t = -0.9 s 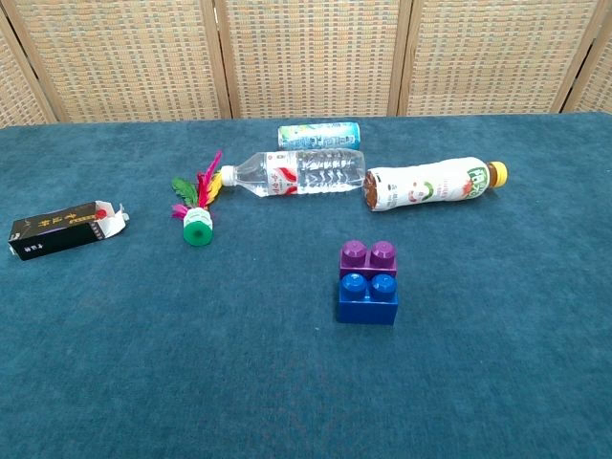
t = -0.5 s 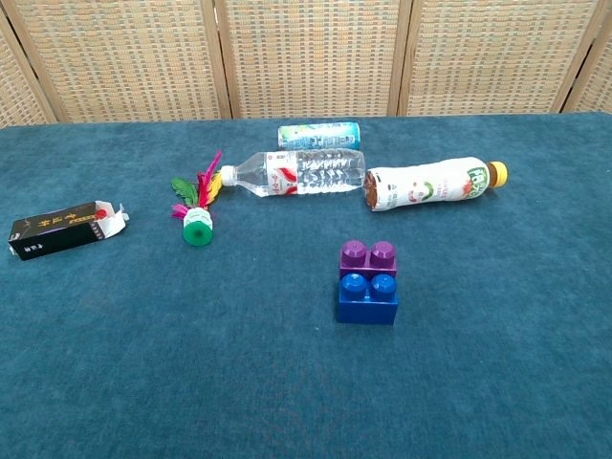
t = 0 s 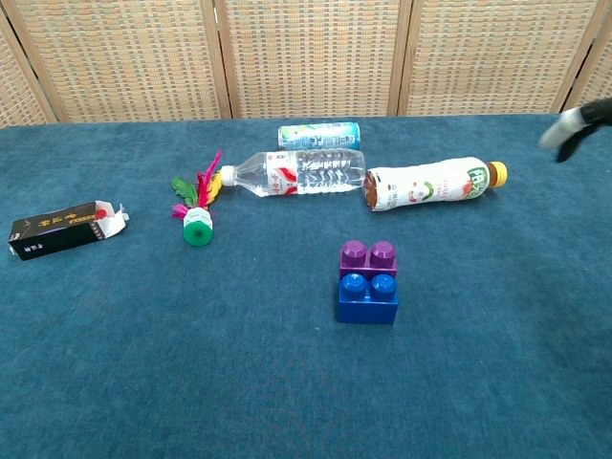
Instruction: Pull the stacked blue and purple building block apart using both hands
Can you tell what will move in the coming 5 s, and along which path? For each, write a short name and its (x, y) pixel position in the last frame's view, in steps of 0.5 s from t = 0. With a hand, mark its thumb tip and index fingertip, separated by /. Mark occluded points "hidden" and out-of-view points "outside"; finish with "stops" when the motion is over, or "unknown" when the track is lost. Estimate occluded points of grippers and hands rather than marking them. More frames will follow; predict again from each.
blue building block: (367, 296) (367, 296) (367, 296) (367, 296) (366, 289) (307, 199) (253, 125) (241, 123) (244, 129) (244, 127) (252, 125)
purple building block: (368, 260) (368, 260) (368, 260) (368, 260) (366, 252) (320, 162) (284, 96) (274, 94) (276, 99) (277, 100) (287, 96)
left robot hand: outside outside outside outside outside outside (136, 179)/(185, 75) (179, 160)/(224, 75) (198, 151)/(232, 91) (230, 165)/(243, 94) (241, 159)/(245, 90)
right robot hand: (602, 215)/(542, 144) (424, 251)/(388, 201) (361, 260)/(338, 221) (369, 266)/(352, 234) (368, 258)/(364, 237) (324, 167)/(330, 148) (283, 100)/(296, 86) (272, 98)/(287, 86) (275, 104)/(289, 92) (276, 103)/(292, 93) (285, 96)/(301, 84)

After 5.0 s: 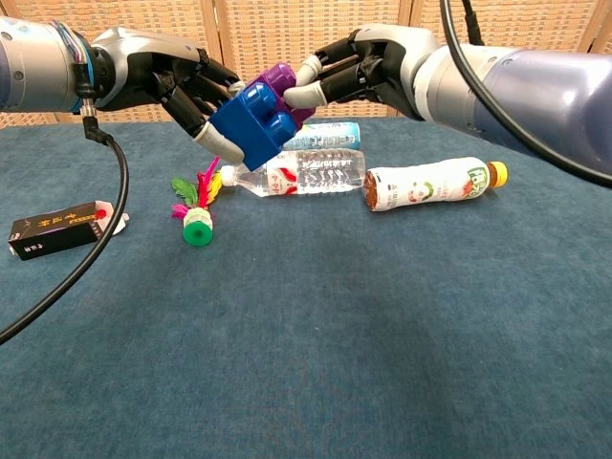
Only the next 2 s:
blue building block: (252, 125) (185, 120) (176, 161) (166, 187) (161, 190)
purple building block: (287, 96) (321, 69) (388, 177) (473, 248) (539, 258)
left robot hand: (241, 159)/(245, 90) (170, 150)/(175, 84) (102, 164)/(119, 87) (61, 173)/(86, 88) outside
right robot hand: (285, 96)/(301, 84) (327, 62)/(342, 50) (383, 142)/(373, 88) (465, 179)/(433, 85) (537, 162)/(493, 46)

